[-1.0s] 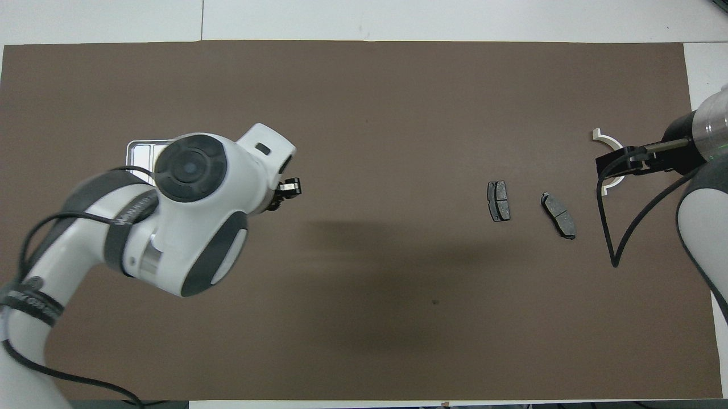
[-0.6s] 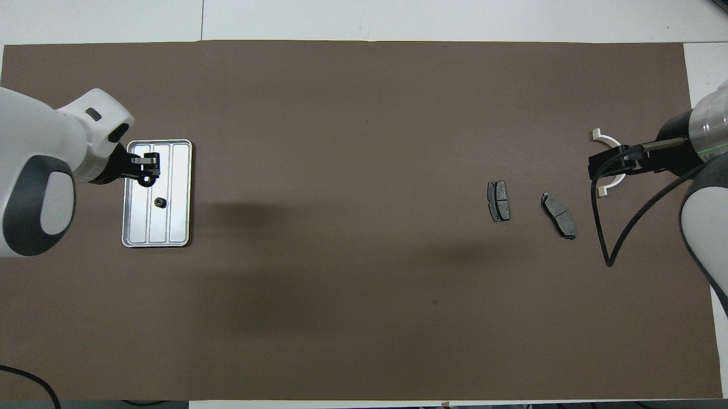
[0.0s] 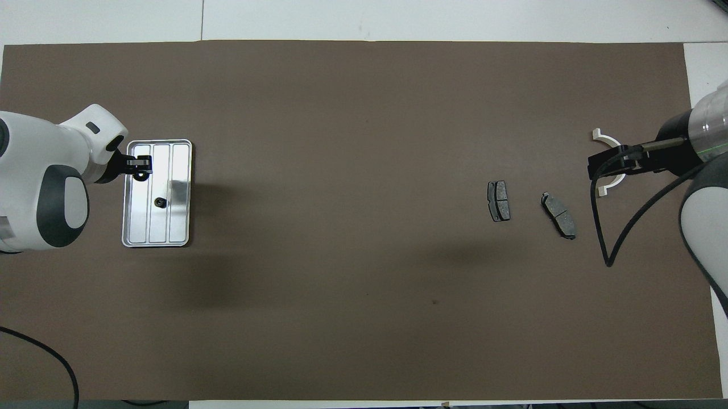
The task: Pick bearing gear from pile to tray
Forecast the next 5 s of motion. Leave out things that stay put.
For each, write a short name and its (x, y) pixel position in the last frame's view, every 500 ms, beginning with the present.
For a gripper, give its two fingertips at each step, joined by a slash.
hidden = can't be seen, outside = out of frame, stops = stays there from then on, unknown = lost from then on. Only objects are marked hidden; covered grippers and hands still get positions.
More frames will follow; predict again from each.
black bearing gear: (141, 175) (154, 174) (157, 175) stops
robot's left gripper: (146, 167)/(131, 168) (158, 166)/(143, 167) (162, 168)/(148, 169) (163, 169)/(149, 170) (168, 169)/(143, 170) (156, 159)/(119, 162) (81, 167)/(26, 174) (61, 201)/outside (77, 189)/(17, 193) (78, 202)/(18, 207) (83, 203)/(24, 206)

